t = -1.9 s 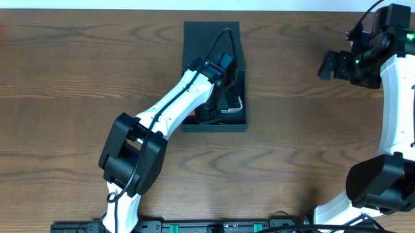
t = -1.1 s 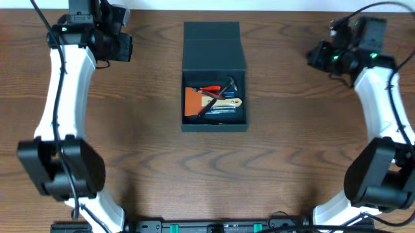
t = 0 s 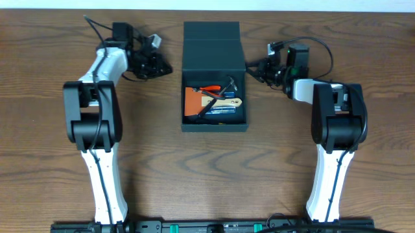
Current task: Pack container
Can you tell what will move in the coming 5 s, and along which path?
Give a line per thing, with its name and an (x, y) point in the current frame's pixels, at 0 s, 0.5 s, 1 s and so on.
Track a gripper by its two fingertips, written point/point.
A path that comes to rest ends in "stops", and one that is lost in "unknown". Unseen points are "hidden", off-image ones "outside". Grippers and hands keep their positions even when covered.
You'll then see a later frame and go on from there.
dark teal box with hinged lid: (214, 77) (214, 77) (212, 71) (211, 70) (209, 87) (205, 118) (206, 112) (206, 112) (206, 112) (217, 109) (217, 109)
small black-handled hammer: (217, 98) (217, 98) (216, 99) (213, 106) (210, 111) hidden hidden hidden hidden hidden hidden
red-handled pliers: (209, 91) (209, 91) (208, 92) (206, 98) (202, 102) hidden hidden hidden hidden hidden hidden
orange scraper with wooden handle: (210, 102) (210, 102) (209, 103) (205, 108) (202, 112) hidden hidden hidden hidden hidden hidden
robot's left gripper: (171, 70)/(171, 70) (182, 64)/(182, 64) (190, 53)/(190, 53) (191, 48)/(191, 48) (187, 47)/(188, 47) (166, 56)/(166, 56) (169, 91)/(169, 91) (167, 115)/(167, 115) (168, 131)/(169, 131) (182, 134)/(183, 134) (166, 132)/(166, 132)
robot's right gripper: (243, 67)/(243, 67) (236, 61)/(236, 61) (234, 52)/(234, 52) (238, 48)/(238, 48) (235, 48)/(235, 48) (225, 28)/(225, 28) (220, 87)/(220, 87) (235, 106)/(235, 106) (239, 110)/(239, 110) (242, 110)/(242, 110) (246, 114)/(246, 114)

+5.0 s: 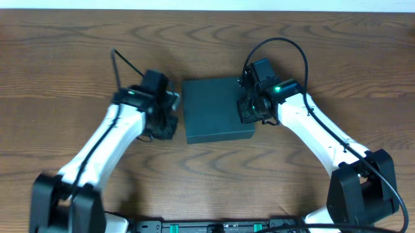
robot's left gripper: (166, 132)/(166, 132) (95, 94)/(117, 97) (9, 158)/(54, 150) outside/(56, 194) (6, 219)/(66, 207) stops
robot's right gripper: (246, 114)/(246, 114) (270, 53)/(270, 53) (368, 97)/(369, 97) (367, 172)/outside (352, 193)/(408, 182) (350, 206)/(403, 194) (351, 206)/(404, 195) (327, 152)/(376, 150) (288, 140)/(323, 137) (285, 140)/(319, 137) (285, 140)/(319, 137)

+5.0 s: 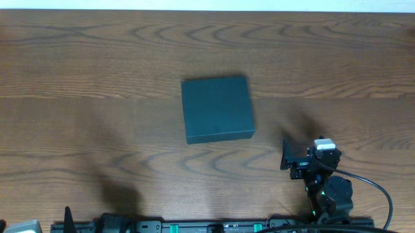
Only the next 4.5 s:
robot's left gripper: (6, 219)/(66, 207) (6, 219)/(66, 207) (17, 191)/(75, 178) (74, 139)/(118, 136) (92, 138)/(129, 136) (98, 139)/(134, 138) stops

